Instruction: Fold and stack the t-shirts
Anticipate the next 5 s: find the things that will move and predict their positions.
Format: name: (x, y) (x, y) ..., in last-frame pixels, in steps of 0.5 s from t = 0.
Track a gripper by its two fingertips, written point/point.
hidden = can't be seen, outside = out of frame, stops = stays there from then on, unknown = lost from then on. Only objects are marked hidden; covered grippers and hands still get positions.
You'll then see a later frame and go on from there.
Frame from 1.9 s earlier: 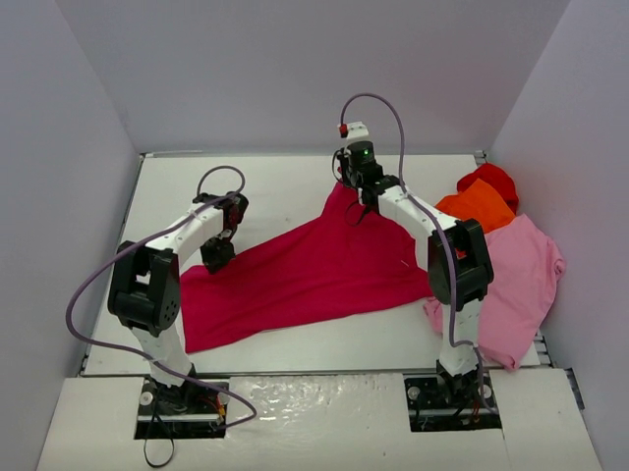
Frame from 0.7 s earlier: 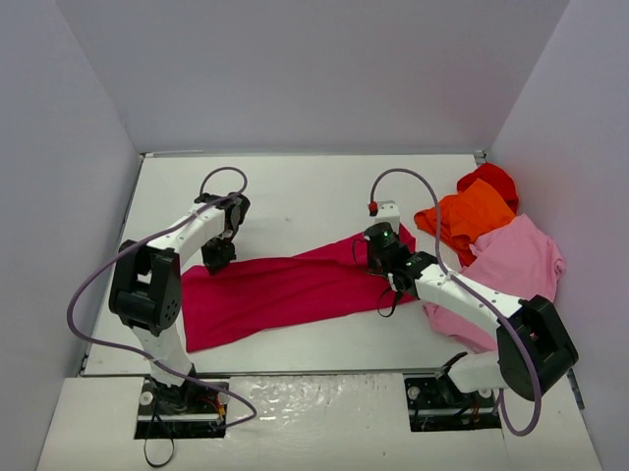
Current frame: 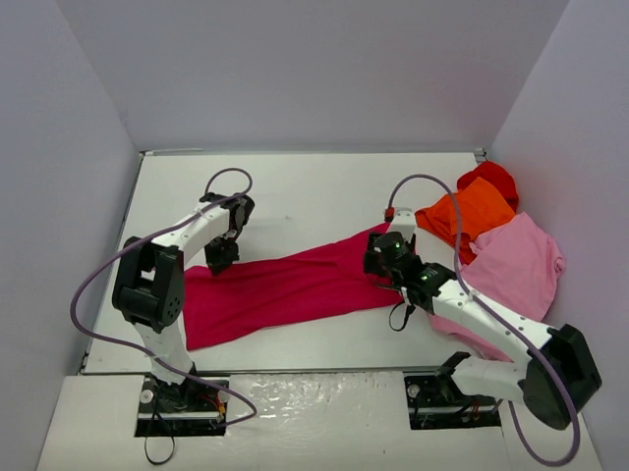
left gripper: (213, 275)/(217, 275) (213, 274)/(217, 274) (213, 274)/(217, 274) (212, 274)/(216, 274) (212, 274)/(216, 274) (212, 275)/(216, 275) (212, 274)/(216, 274) (211, 273)/(215, 273) (200, 268)/(204, 270) (215, 268)/(219, 270) (228, 288)/(232, 289)
right gripper: (366, 271)/(374, 275) (345, 238)/(358, 240) (352, 245)/(365, 246) (358, 256)/(369, 256) (362, 260)/(371, 260) (376, 269)/(384, 270) (378, 294)/(386, 295) (368, 279)/(375, 281) (353, 259)/(359, 261) (348, 252)/(354, 253) (349, 251)/(355, 252)

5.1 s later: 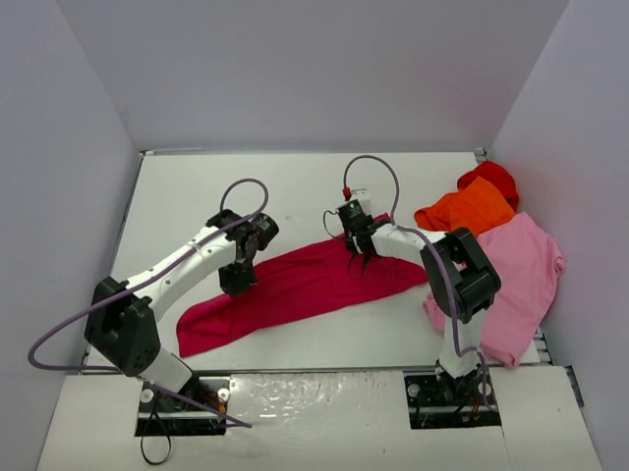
crimson t-shirt: (305, 284) (305, 283) (312, 276) (324, 264) (335, 251) (339, 247) (338, 247) (336, 245) stops
left gripper: (230, 295)/(235, 295) (222, 298)/(248, 294) (224, 291)/(258, 286) (234, 276)/(265, 273) (244, 261)/(273, 260) (250, 256)/(272, 256) (254, 257)/(267, 257) (253, 254)/(260, 254) (244, 248)/(251, 247) (236, 266)/(255, 263) (245, 264)/(249, 263)
right gripper: (349, 251)/(355, 252) (350, 250)/(355, 251) (357, 245)/(363, 246) (371, 234)/(377, 235) (385, 223)/(390, 224) stops

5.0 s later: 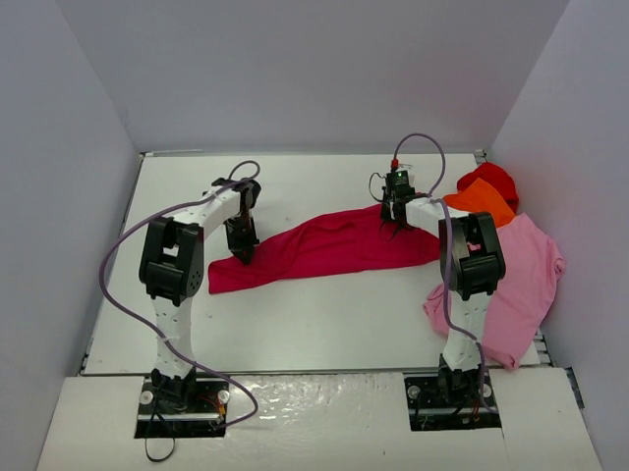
crimson t-shirt: (332, 245) (328, 245) (327, 245) (325, 247) (321, 250) (319, 253) stops
left gripper: (245, 264)/(249, 263) (220, 243)/(224, 243) (201, 247)/(207, 246) (197, 247)/(209, 245) (203, 240)/(224, 236) (211, 242)/(226, 238) (217, 246)/(222, 245) (209, 238)/(214, 237) (202, 253)/(208, 252) (190, 254)/(212, 247) (225, 242)/(230, 240)
right gripper: (384, 219)/(390, 220) (384, 219)/(390, 220) (384, 219)/(390, 220) (381, 221)/(387, 221) (376, 224)/(382, 225) (375, 227)/(381, 228) stops

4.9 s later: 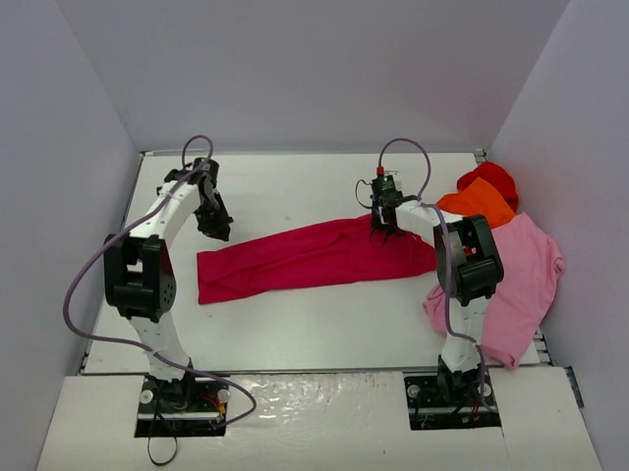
crimson t-shirt: (319, 255) (320, 258) (320, 258) (320, 258) (321, 257) (322, 256) (322, 258) (321, 258) (306, 254) (287, 251) (283, 254)
left gripper: (222, 240)/(228, 239) (235, 246)/(240, 244) (250, 254)/(255, 252) (248, 259)/(253, 257) (239, 261)/(244, 260) (231, 263)/(236, 262) (250, 238)/(258, 236) (268, 258)/(273, 256) (267, 276)/(272, 274) (261, 296)/(266, 294) (251, 297)/(262, 293)
right gripper: (374, 229)/(379, 230) (376, 233)/(382, 234) (363, 229)/(368, 230) (361, 229)/(367, 230) (366, 227)/(371, 228) (370, 226)/(375, 227) (366, 236)/(373, 238) (381, 246)/(387, 247) (366, 223)/(372, 225) (334, 195)/(339, 198) (316, 232)/(322, 237)

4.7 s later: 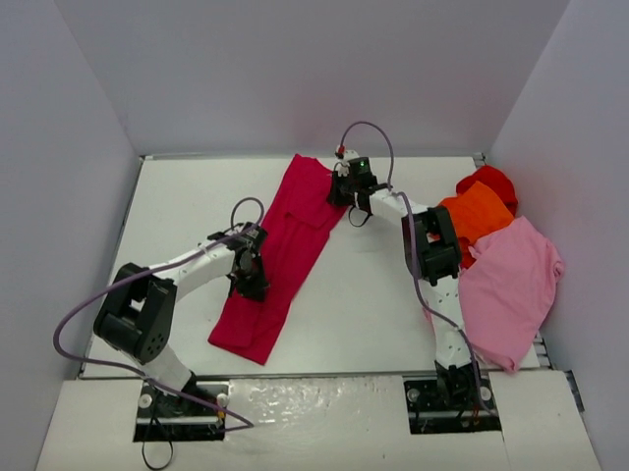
left gripper: (260, 301)/(265, 298) (246, 295)/(261, 291) (233, 292)/(256, 286) (238, 301)/(256, 297) (256, 293)/(262, 291) (263, 299)/(269, 298) (270, 306)/(276, 304) (273, 301)/(279, 298) (268, 289)/(278, 285) (255, 301)/(277, 297) (258, 317)/(277, 314)
right gripper: (328, 201)/(334, 205) (309, 247)/(316, 252) (294, 289)/(300, 295) (301, 287)/(308, 292) (324, 217)/(331, 220) (321, 202)/(327, 207) (318, 187)/(323, 193) (323, 172)/(327, 180) (325, 184)/(330, 193) (291, 281)/(301, 287) (307, 302)/(320, 309)

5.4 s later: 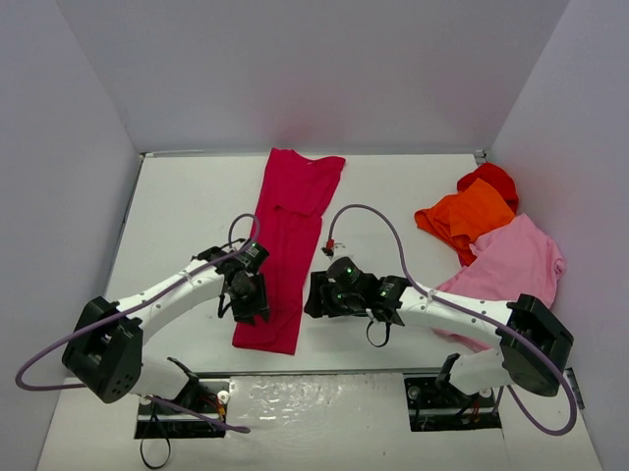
left gripper: (251, 325)/(267, 321) (253, 325)/(270, 322) (264, 323)/(283, 320) (259, 325)/(276, 323) (261, 326)/(277, 323) (264, 323)/(279, 320) (270, 320)/(275, 318) (263, 316)/(268, 314) (259, 316)/(264, 314) (253, 317)/(258, 315) (246, 316)/(251, 314)
right gripper: (305, 311)/(316, 317) (301, 320)/(310, 326) (300, 321)/(307, 326) (279, 313)/(286, 319) (281, 316)/(287, 322) (284, 316)/(291, 322) (286, 317)/(292, 323) (282, 319)/(288, 324) (279, 318)/(284, 322) (276, 316)/(281, 320) (258, 314)/(263, 318)

